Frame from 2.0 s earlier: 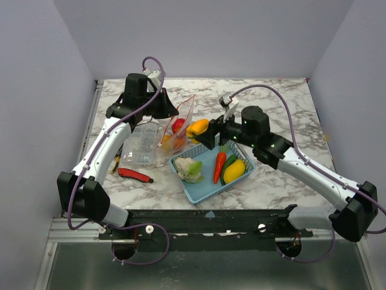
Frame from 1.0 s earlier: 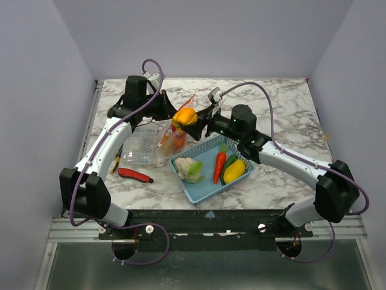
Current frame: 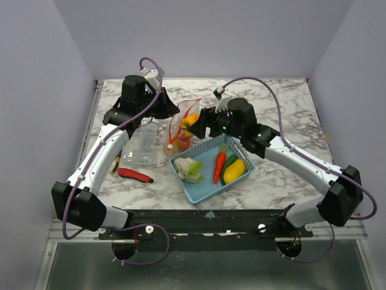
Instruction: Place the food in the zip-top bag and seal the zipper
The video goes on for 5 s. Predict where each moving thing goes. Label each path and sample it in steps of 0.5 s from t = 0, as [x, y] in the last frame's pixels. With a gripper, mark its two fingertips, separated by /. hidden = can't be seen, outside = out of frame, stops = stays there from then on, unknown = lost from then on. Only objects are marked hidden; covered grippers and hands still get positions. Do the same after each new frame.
yellow bell pepper: [191, 124] [209, 157] stops
red tomato: [186, 132] [186, 132] [186, 132] [186, 132] [186, 132] [181, 125] [185, 120] [182, 123] stops
robot's left gripper: [179, 110]/[180, 110] [177, 110]/[178, 110] [178, 111]/[178, 111] [178, 111]/[178, 111] [178, 111]/[179, 111] [166, 105]/[166, 105] [164, 101]/[165, 101] [171, 106]/[171, 106] [172, 108]/[173, 108] stops
robot's right gripper: [190, 128]/[203, 124] [208, 158]/[222, 155] [200, 153]/[218, 152] [184, 125]/[192, 127] [176, 127]/[180, 128] [186, 126]/[186, 126] [200, 128]/[200, 128] [198, 130]/[204, 129] [209, 147]/[225, 145] [202, 160]/[219, 161] [201, 161]/[215, 160]

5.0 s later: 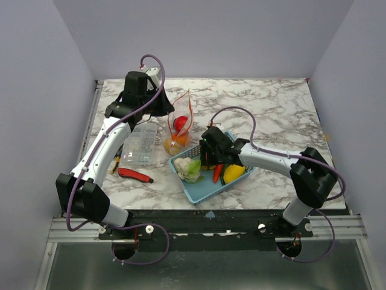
yellow bell pepper: [208, 159] [212, 137] [192, 110] [183, 112] [183, 116] [182, 127] [180, 138] stops
yellow mango: [234, 172] [234, 171] [234, 171] [234, 171] [234, 171] [234, 171] [234, 171] [234, 172] [233, 172] [228, 168] [220, 152]
robot's right gripper: [203, 161]/[215, 159] [211, 141]/[222, 140] [183, 113]/[193, 111] [178, 116]/[188, 115] [179, 121]/[191, 120] [176, 119]/[194, 117] [208, 137]/[227, 137] [225, 159]/[244, 166] [228, 165]/[245, 172] [227, 159]/[237, 164] [216, 142]/[227, 145]

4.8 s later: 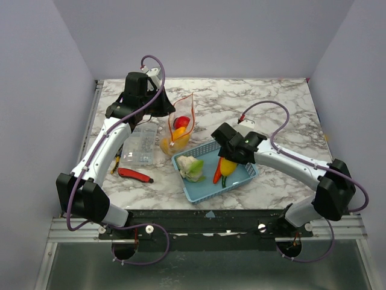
yellow mango: [229, 164] [208, 134] [189, 114] [185, 120] [183, 124] [176, 125] stops
green cucumber: [229, 171] [229, 171] [229, 171] [229, 171] [229, 171] [229, 171] [229, 171] [229, 171] [229, 171] [224, 163] [191, 138]
robot's right gripper: [225, 153]/[236, 156] [198, 113]/[208, 115] [184, 99]/[194, 101] [177, 96]/[194, 99] [189, 105]/[208, 106] [217, 139]/[232, 141] [224, 157]/[235, 161] [229, 164]/[237, 168] [229, 166]/[233, 168] [224, 152]/[227, 154] [185, 127]/[188, 127]

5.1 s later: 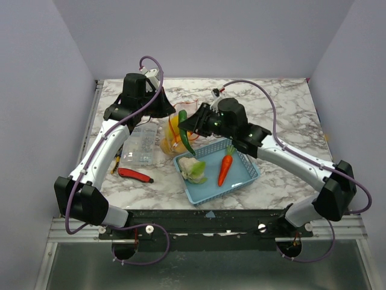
green cucumber: [185, 133] [186, 128] [183, 119] [174, 136] [171, 140] stops
orange carrot: [226, 166] [226, 166] [226, 166] [226, 166] [226, 166] [226, 166] [229, 167] [229, 166] [227, 155] [217, 150] [189, 134]
robot's right gripper: [181, 125]/[183, 126] [181, 118]/[183, 121] [183, 104]/[186, 112] [182, 108]/[190, 117] [204, 120]/[217, 123] [221, 151]/[236, 155] [224, 163]/[234, 166] [226, 163]/[233, 165] [223, 145]/[229, 147] [213, 150]/[219, 151] [183, 133]/[187, 134]

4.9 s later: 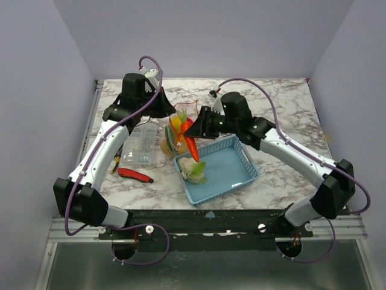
clear zip-top bag: [182, 128] [181, 129] [181, 123] [181, 118] [181, 116] [180, 126] [180, 129] [182, 127] [194, 114] [195, 119] [193, 120]
yellow bell pepper: [184, 142] [184, 143] [186, 136] [186, 129] [187, 127] [186, 137] [185, 141] [188, 138] [203, 124] [204, 129] [202, 129]
yellow mango: [177, 126] [177, 126] [176, 123] [175, 120] [174, 120] [172, 129] [171, 132] [176, 129] [205, 118] [201, 129] [196, 132]
green cucumber: [171, 140] [171, 140] [173, 136] [174, 131] [175, 129] [176, 139] [176, 141] [179, 140] [202, 129] [200, 132] [200, 134]
orange carrot: [189, 135] [188, 127] [185, 118] [184, 115] [183, 114] [185, 123] [185, 126] [186, 124] [190, 114] [191, 123] [193, 124]
red tomato: [186, 125] [186, 125] hidden hidden hidden [181, 123] [181, 123] [183, 121] [196, 109] [191, 115] [189, 116]
robot's left gripper: [175, 110]/[176, 110] [175, 110]/[176, 110] [176, 109]/[176, 109] [176, 109]/[176, 109] [176, 109]/[176, 109] [176, 109]/[176, 109] [176, 110]/[177, 110] [176, 110]/[176, 110] [172, 118]/[172, 117] [179, 122]/[179, 122] [179, 121]/[179, 120]
robot's right gripper: [186, 134]/[191, 135] [185, 122]/[188, 127] [184, 107]/[186, 113] [184, 112]/[188, 116] [180, 104]/[187, 108] [184, 108]/[195, 112] [195, 122]/[205, 126] [194, 127]/[194, 127] [188, 99]/[188, 99] [183, 121]/[192, 118] [201, 135]/[211, 125]

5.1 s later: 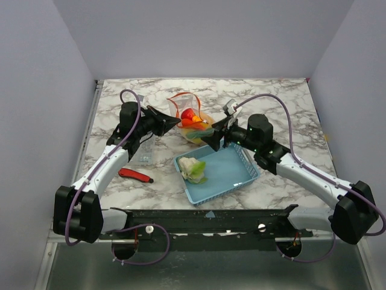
clear zip-top bag: [192, 120] [191, 120] [188, 122] [189, 123] [189, 125] [189, 126] [189, 126] [189, 128] stops
yellow bell pepper: [201, 127] [197, 130] stops
yellow mango: [194, 132] [187, 136] [183, 138] [184, 139] stops
green cucumber: [201, 134] [194, 138] [191, 140] [193, 138] stops
orange carrot: [194, 124] [193, 127] [192, 130] [193, 129] stops
robot's left gripper: [180, 120]/[180, 119] [181, 117]/[182, 117] [180, 119]/[188, 115] [188, 98]/[196, 121] [204, 99]/[203, 122] [200, 119]/[200, 130] [203, 105]/[203, 124] [203, 112]/[202, 129] [202, 122]/[202, 129] [201, 118]/[200, 129] [201, 119]/[202, 125]
robot's right gripper: [201, 137]/[211, 126] [196, 128]/[200, 124] [200, 128]/[200, 128] [202, 116]/[203, 116] [203, 123]/[203, 123] [203, 123]/[203, 123] [203, 124]/[203, 124] stops

